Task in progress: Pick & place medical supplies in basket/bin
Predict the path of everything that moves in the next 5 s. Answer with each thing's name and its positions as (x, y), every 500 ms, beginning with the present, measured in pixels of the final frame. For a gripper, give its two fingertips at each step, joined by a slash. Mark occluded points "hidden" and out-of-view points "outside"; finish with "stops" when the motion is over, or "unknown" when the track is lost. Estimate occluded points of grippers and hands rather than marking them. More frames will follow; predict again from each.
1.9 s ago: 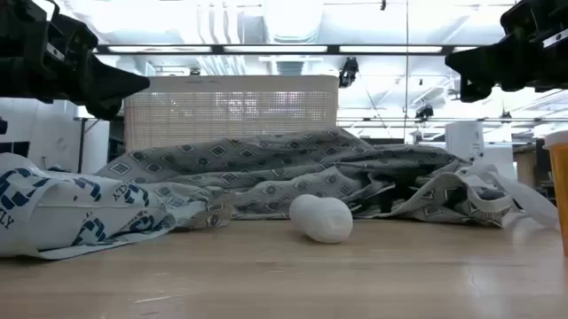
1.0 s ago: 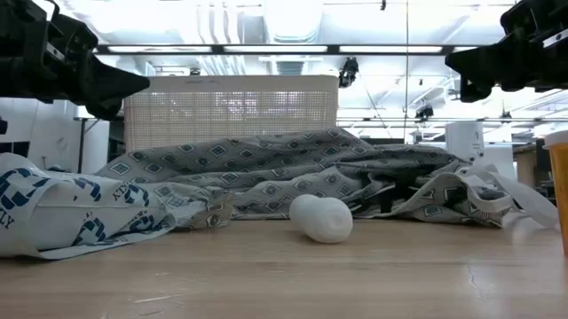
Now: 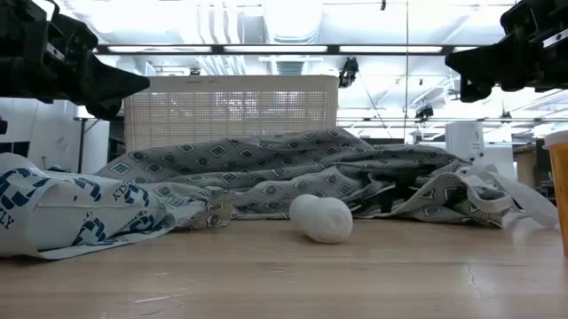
robot's right gripper: (445, 60)/(445, 60) (446, 37)/(446, 38) (428, 14)/(425, 24) (403, 25)/(415, 60) (497, 23)/(533, 48) outside outside outside outside outside outside

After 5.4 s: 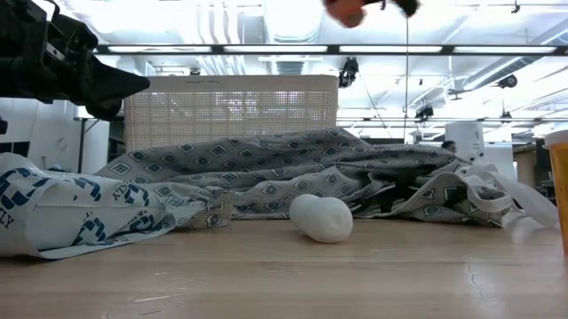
orange pill bottle with white cap: (562, 191) (562, 191) (562, 191) (562, 191) (562, 191) (562, 191) (562, 191) (562, 191) (562, 191) (561, 183) (398, 84)
robot's right gripper: (328, 6)/(333, 12) (287, 73)/(292, 77) (278, 74)/(295, 87) outside/(297, 8) outside outside/(511, 57) outside/(547, 149) outside/(558, 178) outside/(558, 179) outside (406, 61)/(395, 82)

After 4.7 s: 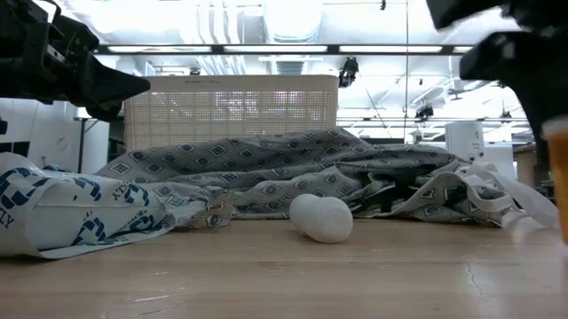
orange pill bottle with white cap: (561, 177) (289, 21) hidden hidden hidden hidden hidden hidden hidden hidden hidden
white gauze roll: (321, 218) (321, 218) (321, 218) (321, 218) (321, 218) (321, 218) (321, 218) (321, 218) (321, 218) (326, 218) (326, 194)
robot's right gripper: outside/(562, 170) (288, 2)/(294, 26) (271, 47)/(280, 54) (290, 96)/(297, 101) (291, 99)/(299, 105) (289, 91)/(302, 100) (288, 12)/(301, 36) (296, 55)/(325, 79) (290, 158)/(332, 171) (294, 203)/(337, 209) (316, 214)/(336, 216)

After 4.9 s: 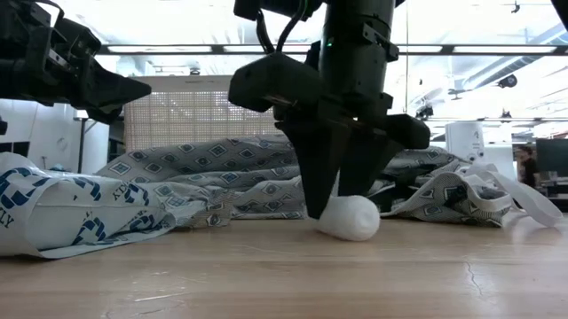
white gauze roll: (344, 217) (253, 104) (220, 41) (251, 50) hidden hidden hidden hidden hidden hidden hidden
robot's left gripper: (145, 92)/(145, 92) (145, 92)/(145, 92) (145, 92)/(145, 92) (145, 92)/(145, 92) (145, 92)/(145, 92) (145, 92)/(145, 92) (145, 92)/(145, 92) (145, 92)/(145, 92) (145, 86)/(141, 81) outside outside
robot's right gripper: (317, 217)/(341, 219) (240, 130)/(249, 135) (202, 14)/(207, 19) (248, 65)/(255, 68) (246, 41)/(258, 54) outside outside (436, 17)/(433, 21) (435, 52)/(434, 54) (434, 55)/(433, 57) (432, 59)/(432, 61)

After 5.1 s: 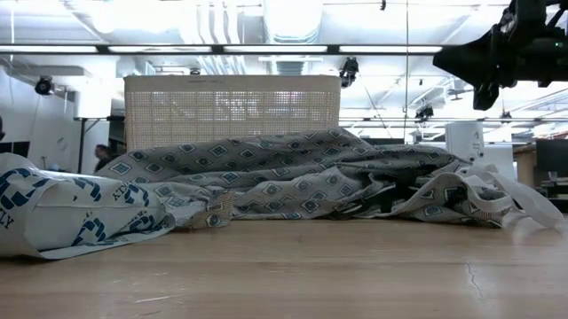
white packet with blue logos: (75, 211) (75, 211) (75, 211) (75, 211) (72, 210) (69, 210) (66, 210) (64, 211) (60, 211) stops
robot's left gripper: outside outside outside (66, 76)/(8, 33) (5, 151)/outside outside outside outside outside outside outside
robot's right gripper: (432, 59)/(432, 61) (432, 59)/(432, 61) (431, 66)/(431, 68) (431, 72)/(431, 74) stops

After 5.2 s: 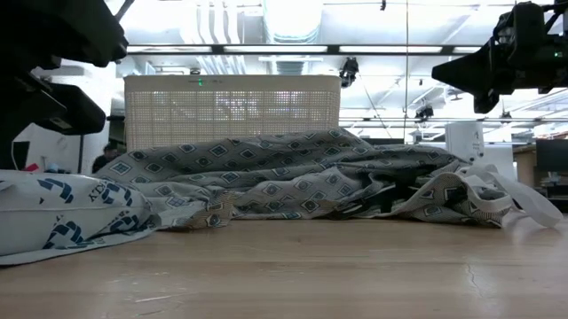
white packet with blue logos: (59, 213) (51, 188) (39, 155) (35, 186) (31, 217) (32, 237) (36, 236) (37, 232) (56, 217) (72, 165) (86, 110)
robot's left gripper: outside outside outside outside outside outside outside outside outside outside (8, 60)/(8, 60)

